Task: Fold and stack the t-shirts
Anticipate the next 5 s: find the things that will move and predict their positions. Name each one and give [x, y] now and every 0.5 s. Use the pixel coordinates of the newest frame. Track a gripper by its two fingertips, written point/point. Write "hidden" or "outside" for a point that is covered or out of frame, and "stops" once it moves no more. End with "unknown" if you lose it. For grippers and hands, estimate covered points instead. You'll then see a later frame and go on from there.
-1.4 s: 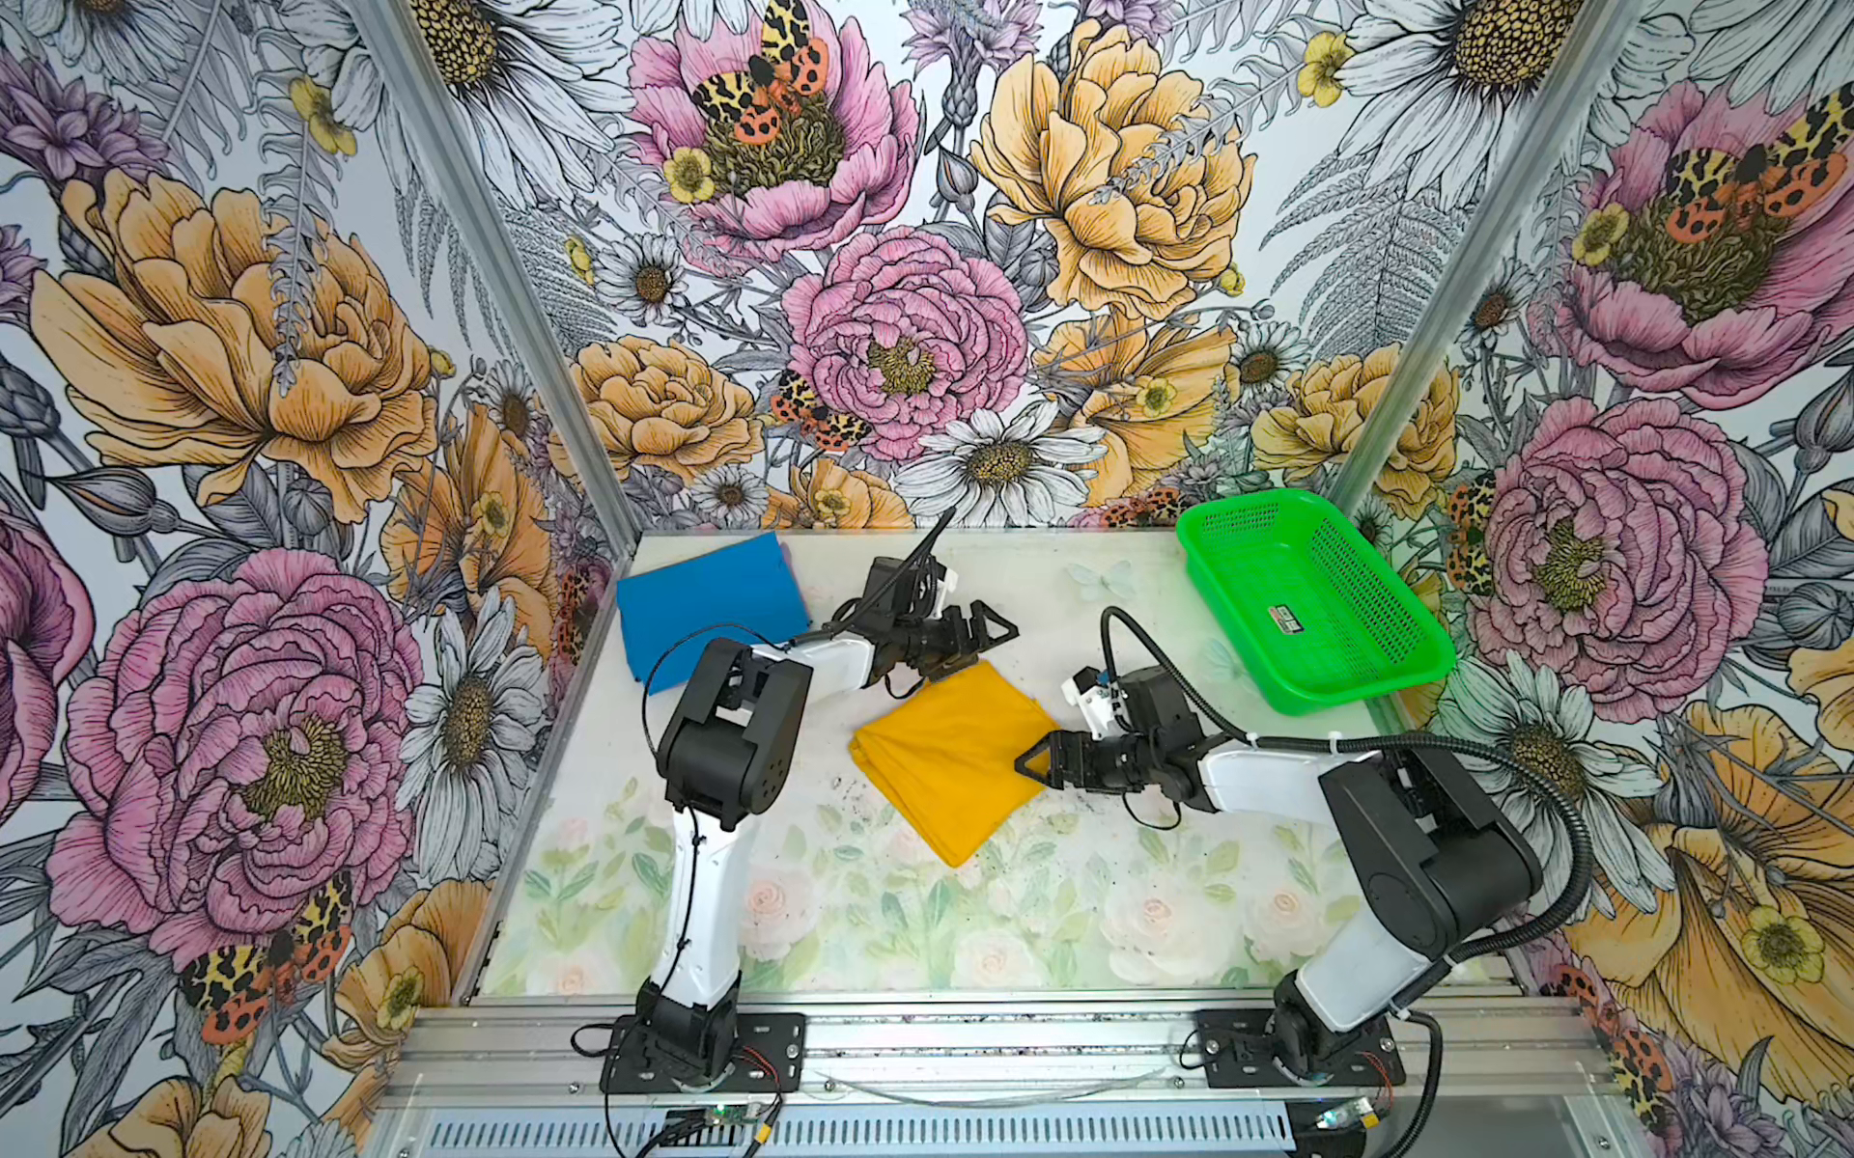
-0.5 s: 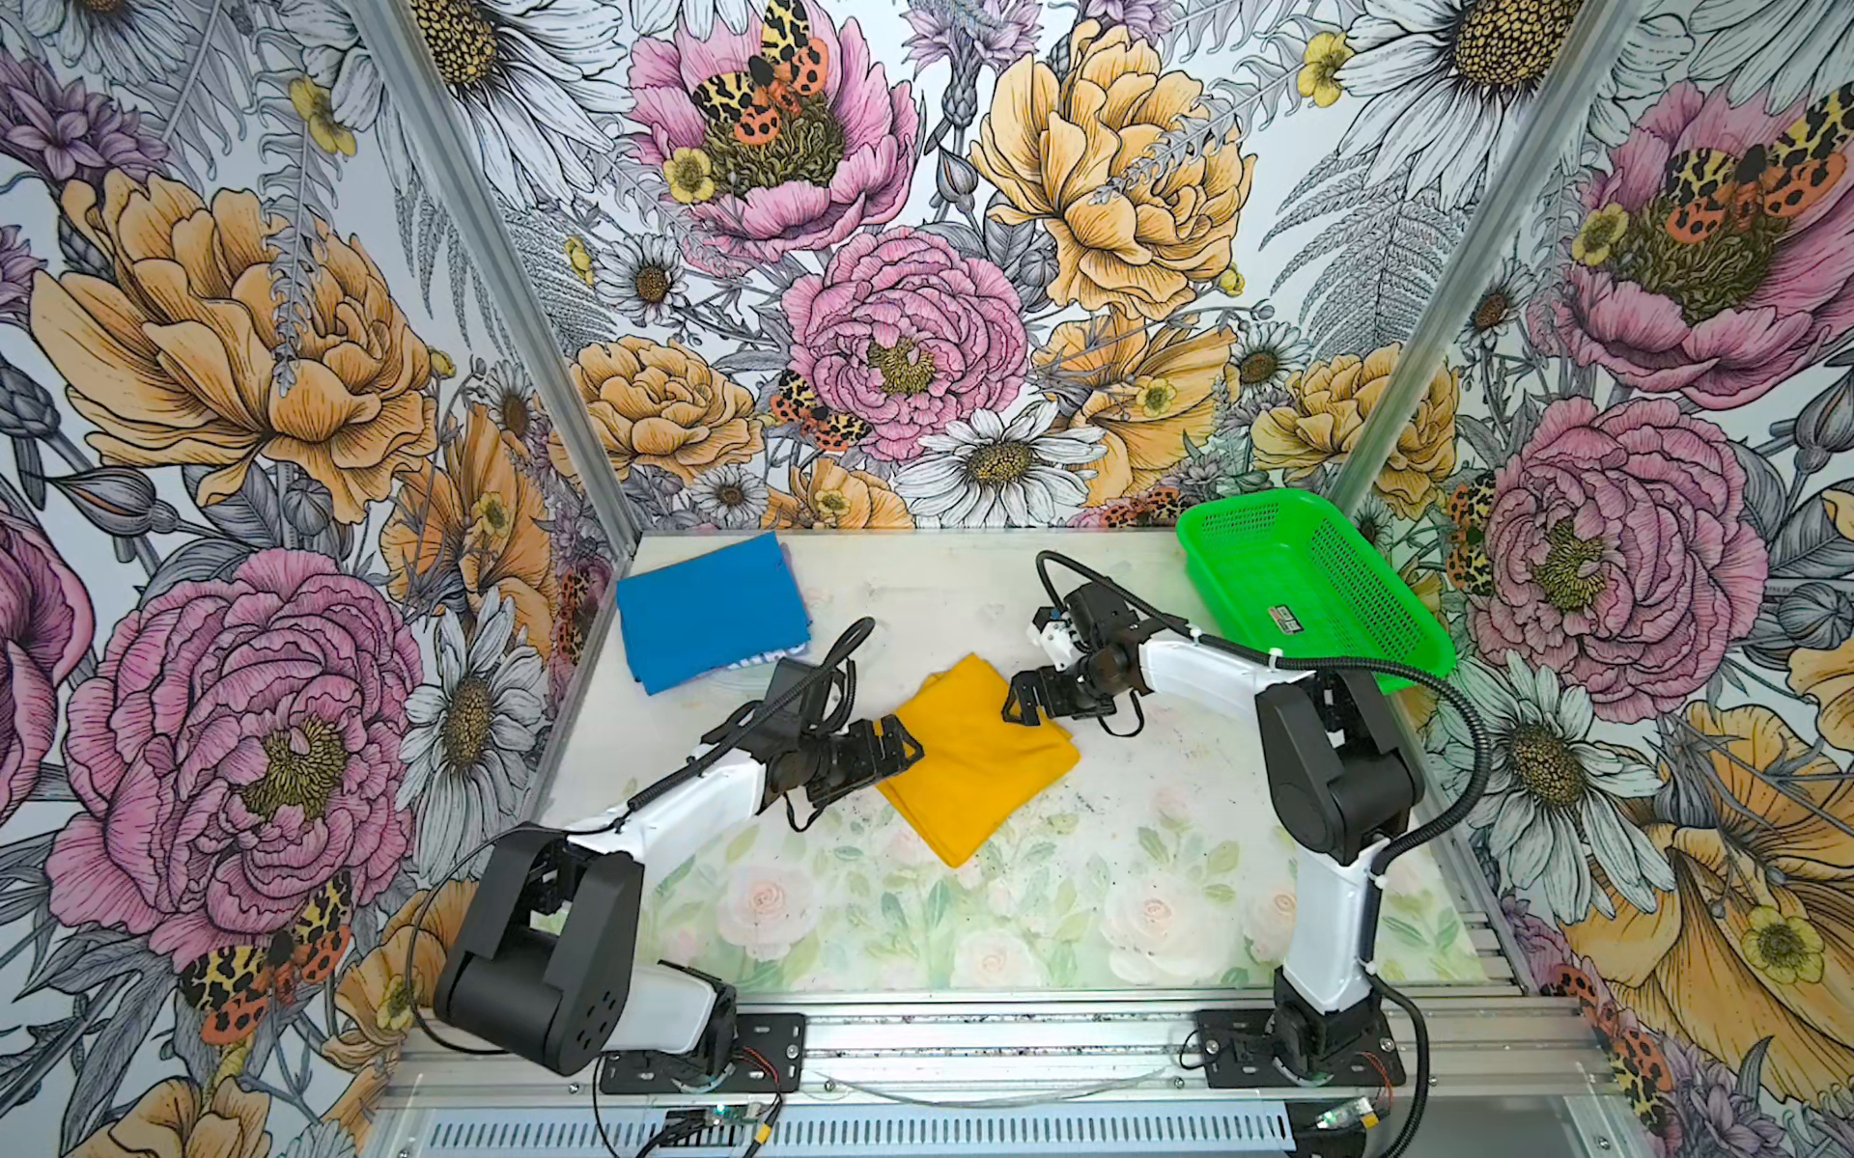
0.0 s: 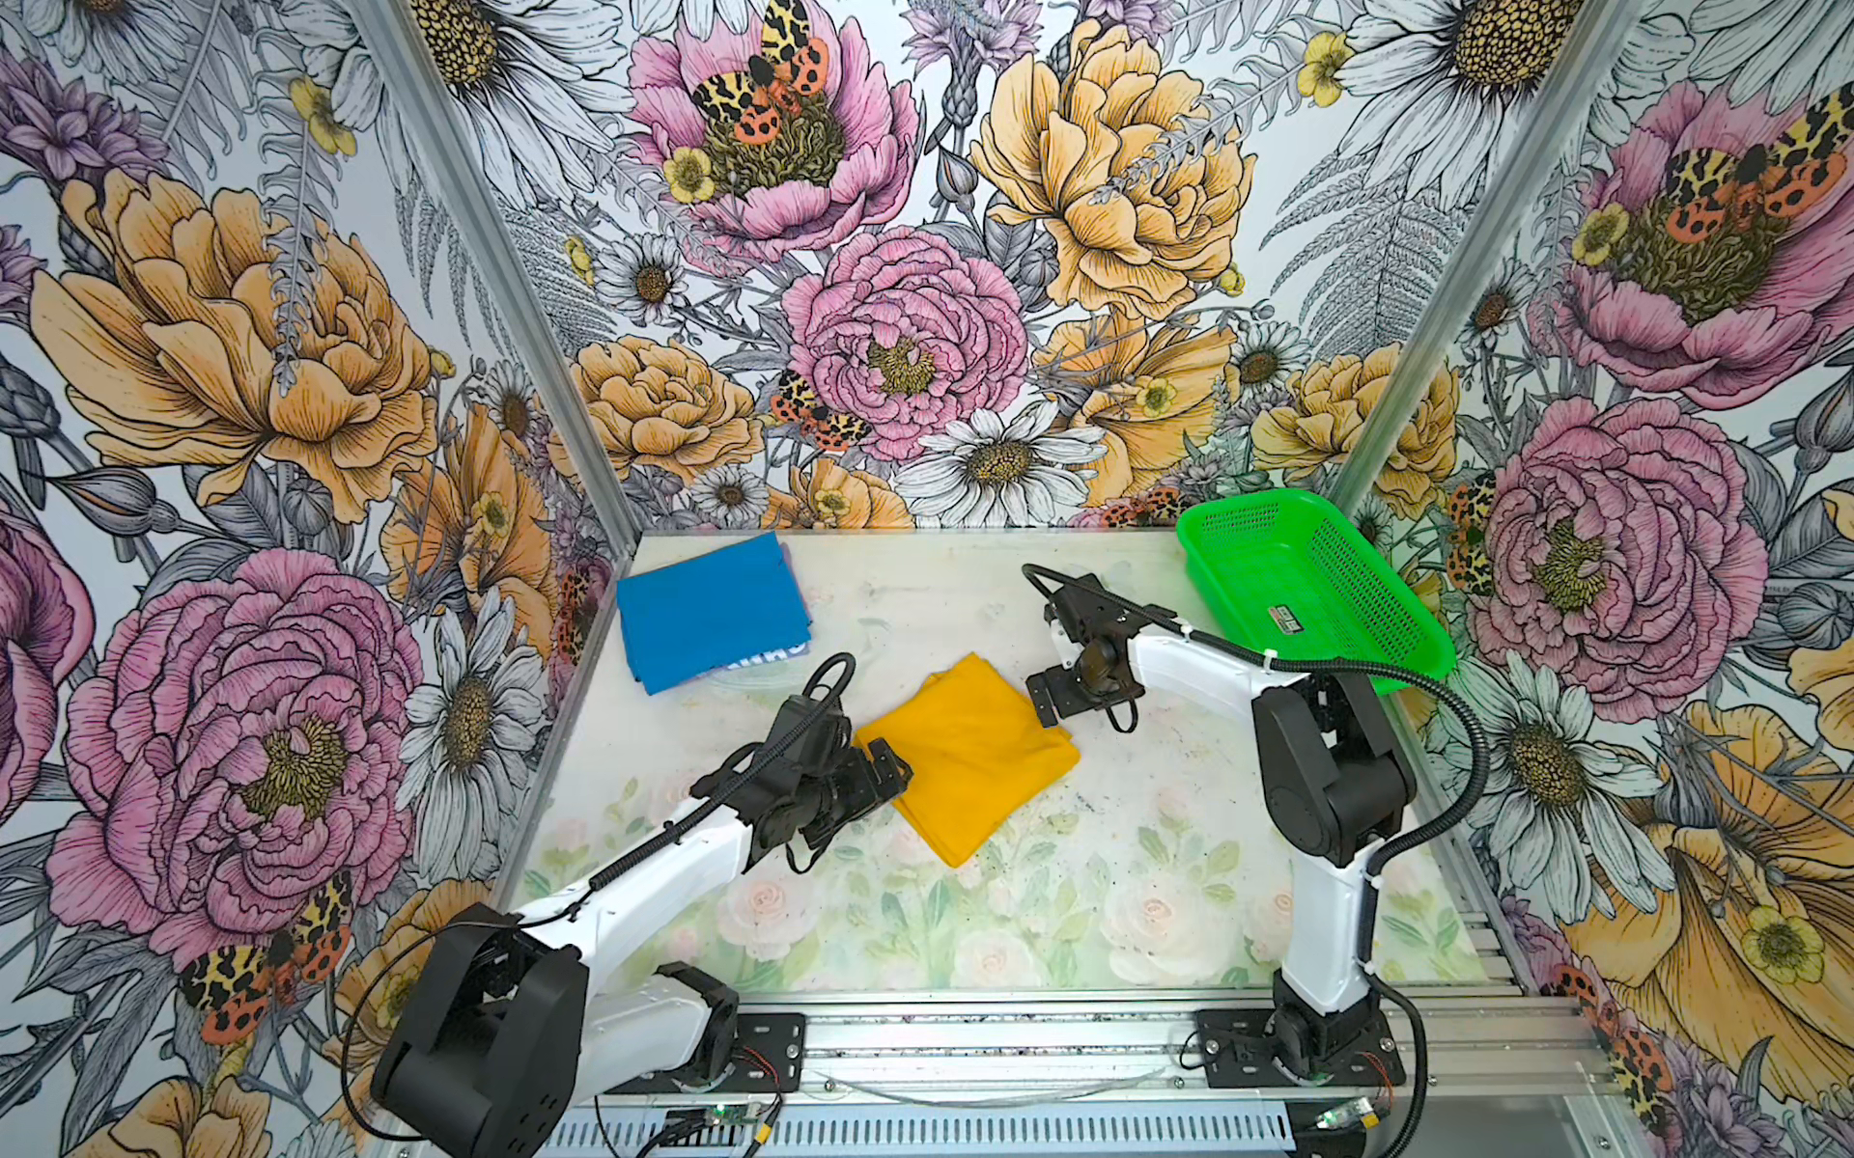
yellow t-shirt: [965, 756] [969, 758] [974, 759] [979, 761] [988, 773] [968, 796] [959, 799] [968, 811] [904, 802] [796, 658] [746, 588]
left gripper: [910, 770]/[886, 796] [934, 763]/[914, 786] [958, 757]/[942, 775] [982, 750]/[970, 764] [970, 776]/[965, 785] [956, 796]/[950, 805] [982, 776]/[973, 796] [982, 796]/[973, 808] [930, 796]/[918, 802] [826, 669]/[815, 672] [755, 587]/[747, 593]
right gripper: [1031, 703]/[1043, 727] [1019, 723]/[1031, 745] [1006, 742]/[1020, 763] [994, 761]/[1008, 782] [1023, 750]/[1034, 767] [1017, 735]/[1031, 753] [1002, 747]/[1014, 764] [991, 756]/[1002, 773] [1028, 744]/[1043, 761] [1011, 749]/[1042, 779] [934, 823]/[993, 861]

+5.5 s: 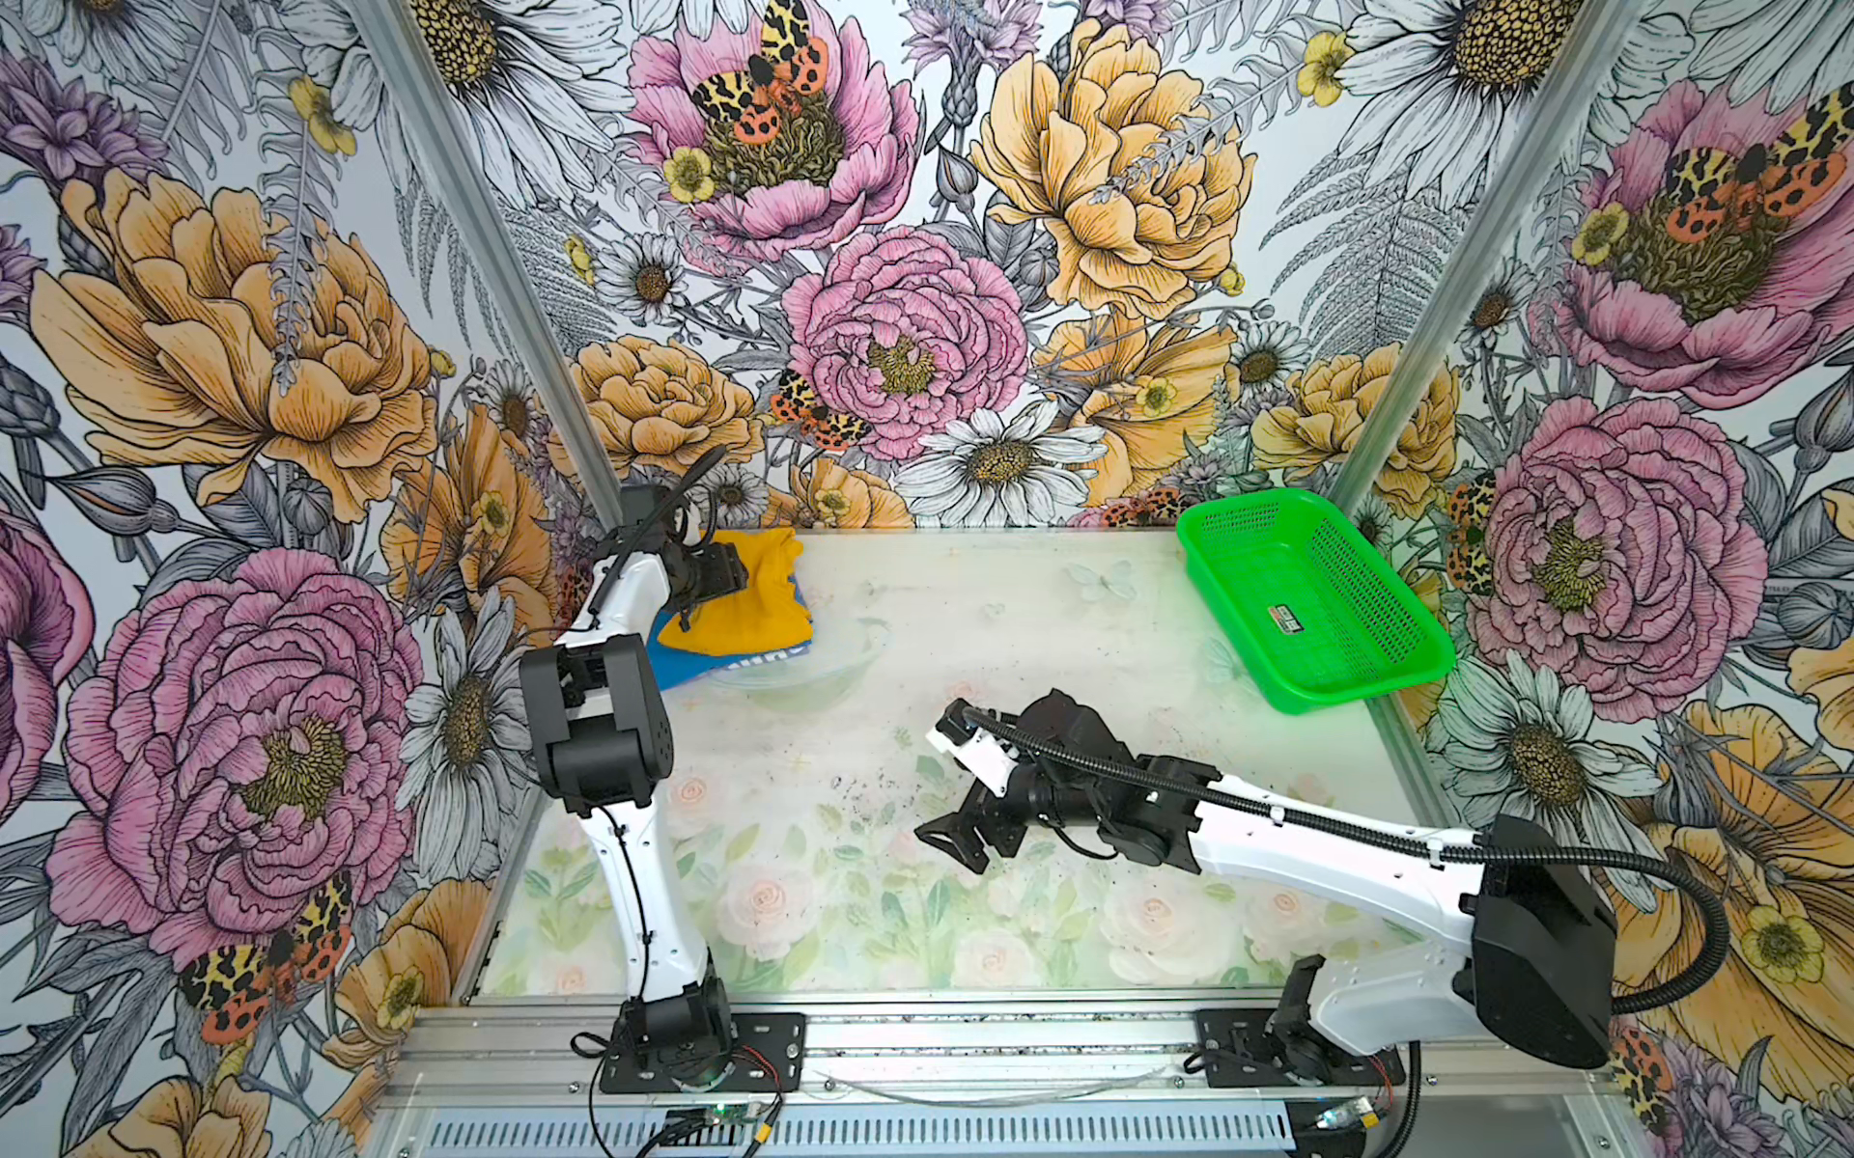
left gripper: [747, 573]/[736, 591] [686, 596]/[674, 613] [673, 611]/[662, 627] [667, 620]/[657, 633] [662, 629]/[653, 638] [690, 617]/[681, 626] [731, 598]/[720, 606] [771, 578]/[760, 587] [759, 563]/[747, 573] [727, 548]/[716, 561] [682, 559]/[671, 572]
right gripper: [916, 831]/[979, 871] [916, 838]/[979, 876] [916, 840]/[980, 881] [919, 843]/[981, 882] [921, 845]/[982, 883] [927, 843]/[986, 882] [935, 840]/[992, 880] [942, 837]/[998, 878] [933, 825]/[987, 866] [917, 809]/[970, 850] [884, 785]/[940, 827]

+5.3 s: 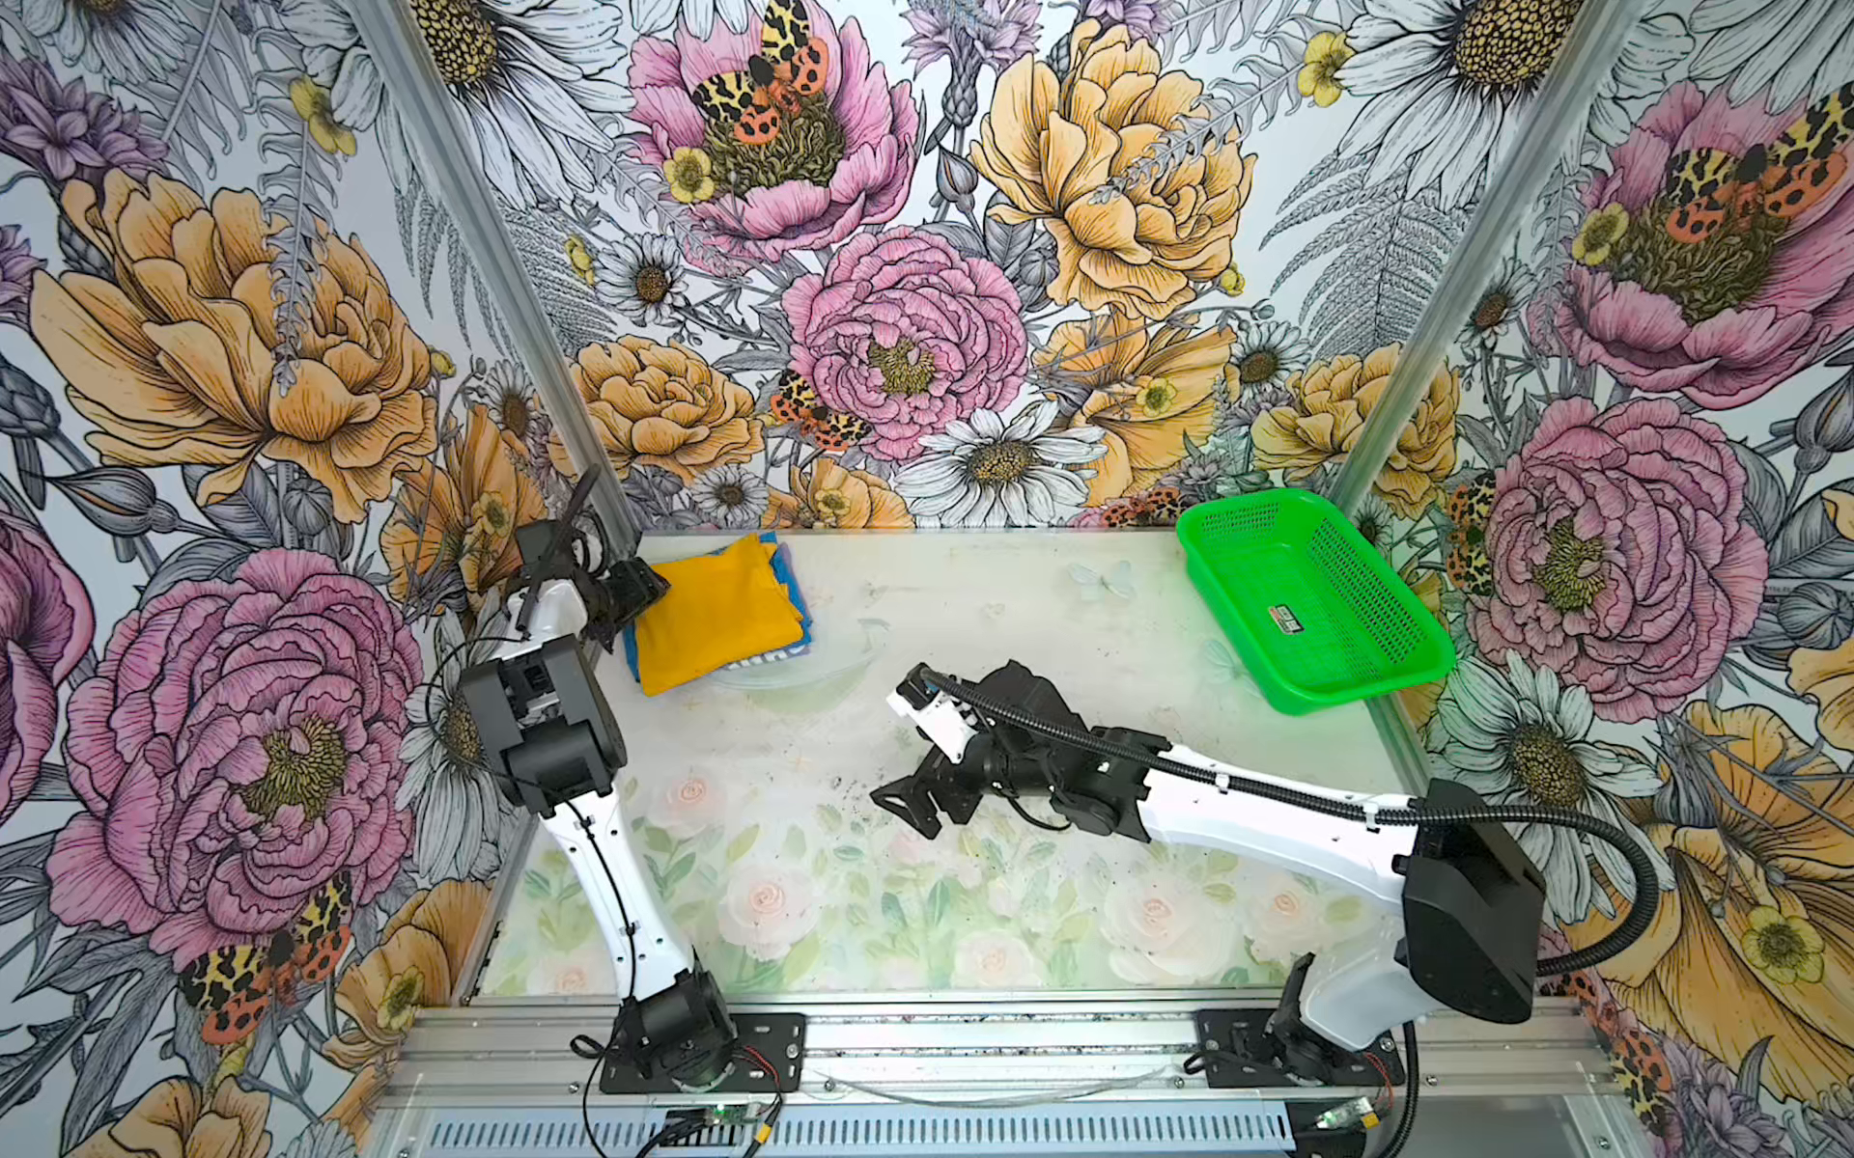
left gripper: [666, 582]/[658, 593] [658, 582]/[649, 596] [666, 550]/[655, 567] [631, 527]/[617, 547] [688, 535]/[673, 555] [695, 510]/[678, 538] [756, 521]/[736, 547] [782, 510]/[762, 541] [817, 530]/[788, 573] [812, 513]/[790, 559] [829, 565]/[802, 605]
right gripper: [872, 796]/[930, 837] [878, 802]/[936, 842] [878, 802]/[936, 845] [875, 805]/[936, 845] [883, 815]/[941, 856] [884, 819]/[941, 860] [889, 831]/[944, 871] [895, 834]/[953, 874] [901, 840]/[959, 880] stops

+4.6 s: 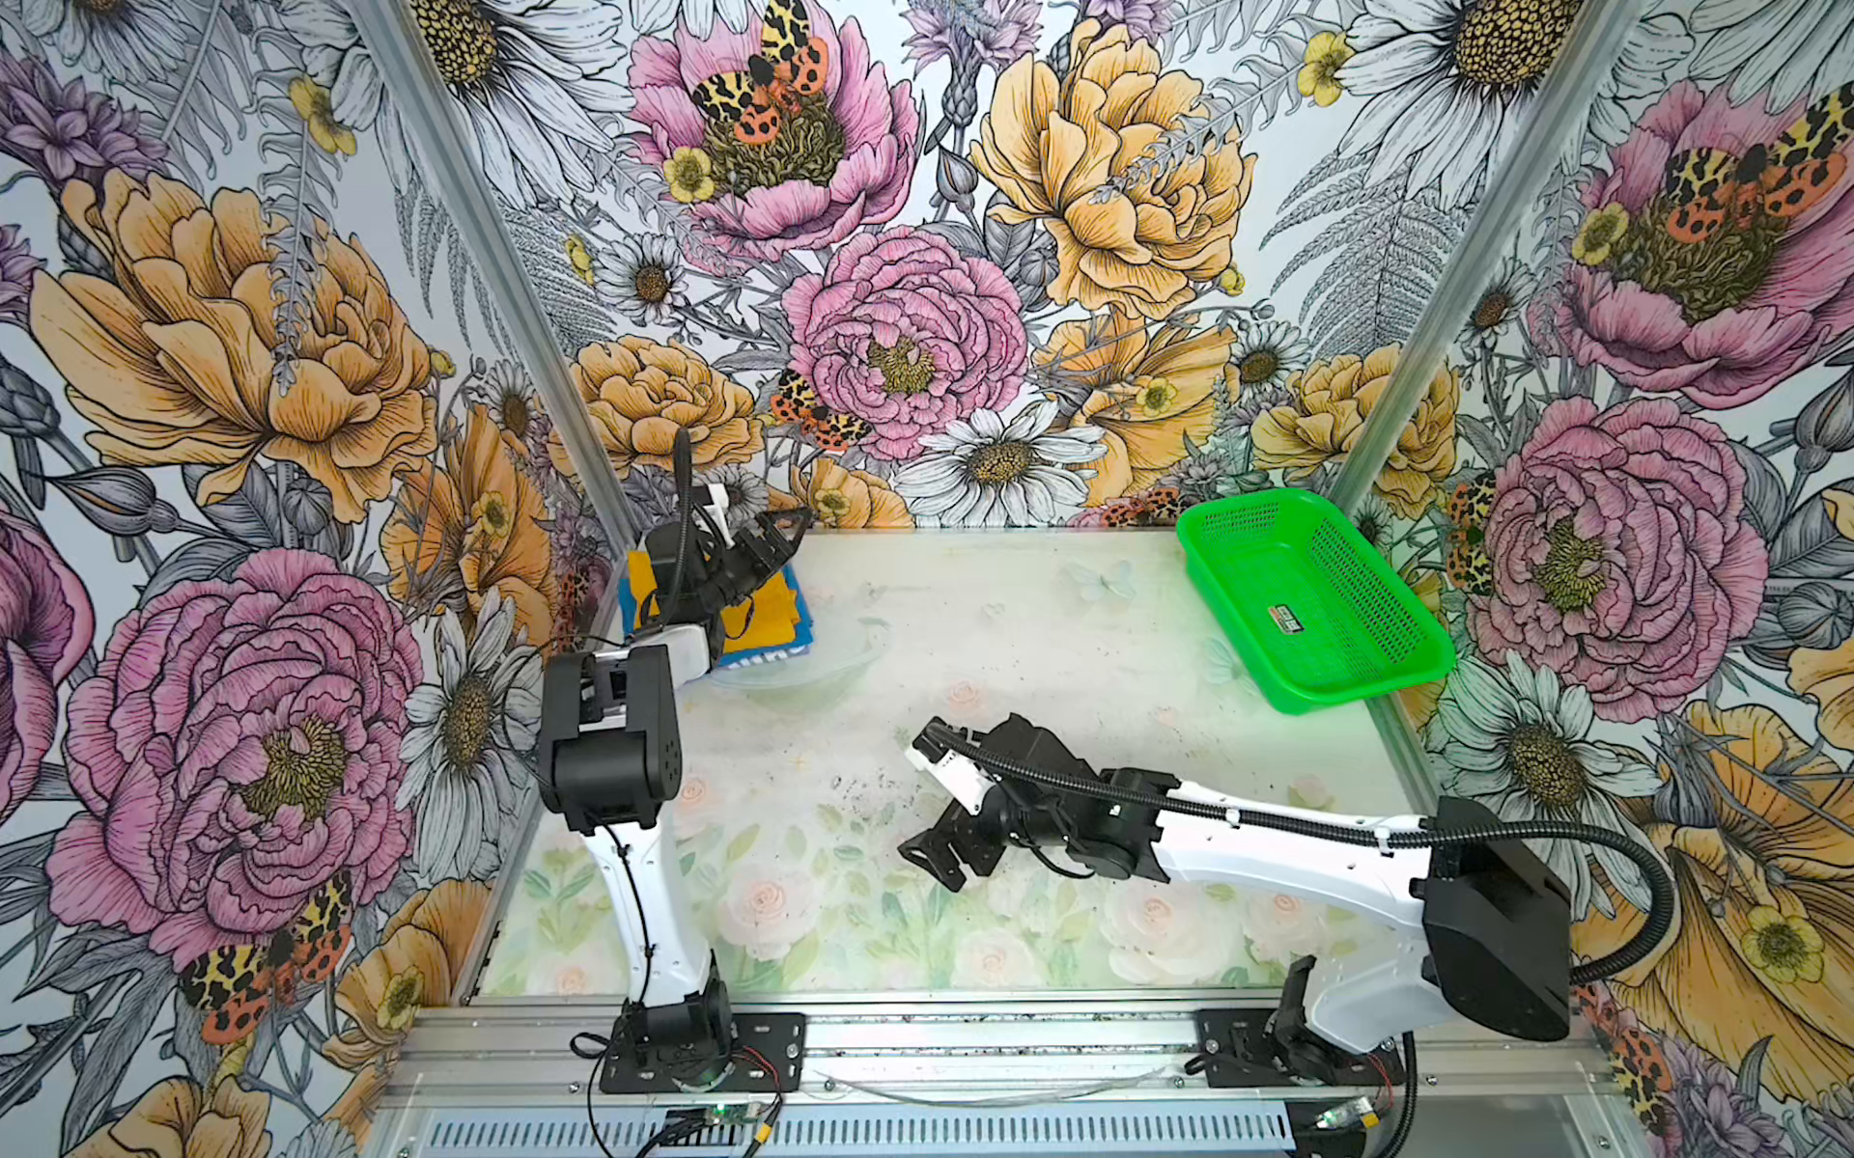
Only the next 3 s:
left gripper: [811, 510]/[791, 556] [825, 552]/[801, 595] [810, 536]/[800, 584] [795, 673]/[804, 697] [742, 706]/[771, 709] [730, 712]/[779, 718] [736, 709]/[788, 712]
right gripper: [898, 848]/[959, 889] [902, 848]/[962, 891] [939, 825]/[988, 868] [1043, 736]/[1068, 776] [1162, 698]/[1176, 735] [1202, 666]/[1199, 709] [1205, 663]/[1196, 715]

